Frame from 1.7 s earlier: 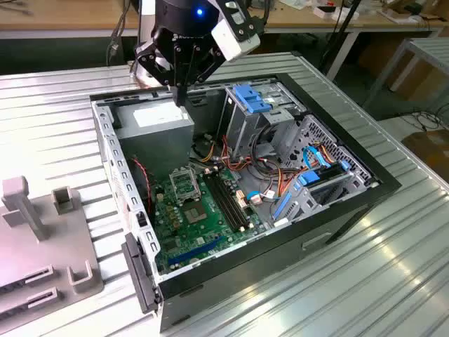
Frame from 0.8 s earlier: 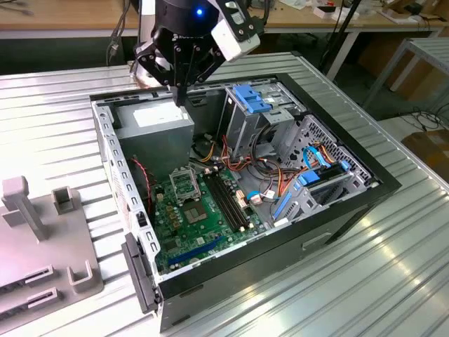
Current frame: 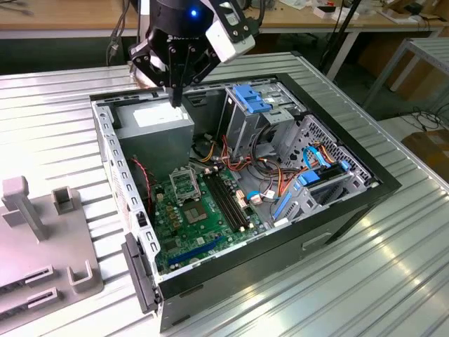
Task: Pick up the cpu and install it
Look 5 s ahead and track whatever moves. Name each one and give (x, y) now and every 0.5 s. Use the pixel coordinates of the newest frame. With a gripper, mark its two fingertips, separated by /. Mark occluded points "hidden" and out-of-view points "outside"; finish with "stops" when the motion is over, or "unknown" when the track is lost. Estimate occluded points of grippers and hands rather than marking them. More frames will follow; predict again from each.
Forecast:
gripper: (175, 103)/(175, 103) (173, 104)/(172, 104) (169, 105)/(168, 105) (165, 106)/(165, 106) (163, 107)/(162, 107) (160, 108)/(160, 108) (158, 108)/(158, 108) (155, 109)/(155, 109) (153, 110)/(152, 110) (151, 110)/(150, 110) (148, 111)/(148, 111)

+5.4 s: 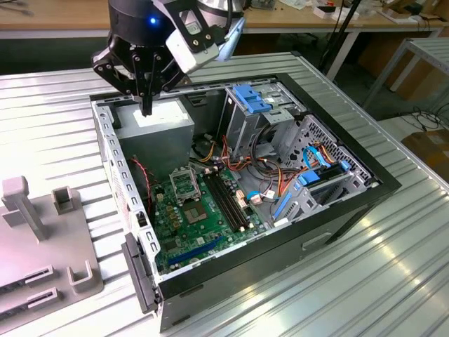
gripper: (146, 112)/(146, 112) (144, 112)/(143, 112) (141, 113)/(141, 113) (139, 114)/(139, 114) (138, 114)/(138, 114) (128, 116)/(128, 116) (127, 116)/(126, 116) (126, 116)/(126, 116) (125, 116)/(124, 116) (122, 117)/(122, 117) (120, 117)/(119, 117)

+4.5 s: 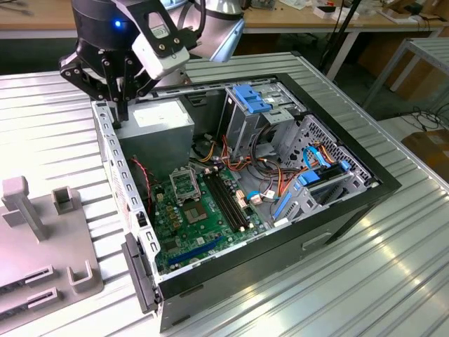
gripper: (122, 117)/(122, 117) (120, 117)/(119, 117) (117, 118)/(117, 118) (115, 118)/(114, 118) (114, 118)/(113, 118) (112, 119)/(112, 119) (110, 119)/(109, 119) (107, 120)/(107, 120) (104, 121)/(103, 121) (99, 122)/(99, 122) (97, 122)/(96, 122)

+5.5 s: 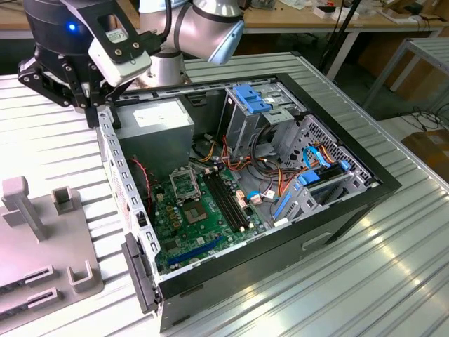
gripper: (93, 123)/(93, 123) (90, 123)/(89, 124) (87, 124)/(86, 124) (84, 125)/(83, 125) (81, 125)/(80, 125) (78, 126)/(77, 126) (75, 126)/(75, 126) (72, 127)/(72, 127) (69, 128)/(69, 128) (67, 128)/(66, 128) (64, 128)/(63, 129)

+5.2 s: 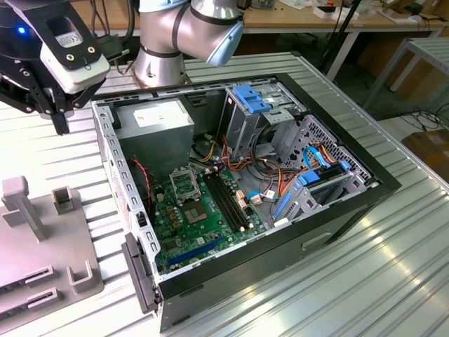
gripper: (63, 129)/(62, 129) (60, 129)/(60, 129) (58, 130)/(57, 130) (55, 130)/(55, 130) (54, 130)/(53, 130) (52, 131)/(52, 131) (51, 131)/(50, 131) (49, 131)/(48, 131) (48, 131)/(48, 131) stops

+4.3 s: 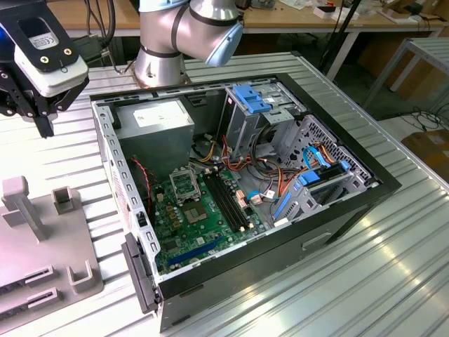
gripper: (48, 131)/(47, 132) (46, 132)/(46, 132) (44, 132)/(44, 132) (42, 133)/(42, 133) (39, 133)/(38, 133) (37, 134)/(37, 134) (35, 136)/(35, 136) (35, 136)/(34, 136) stops

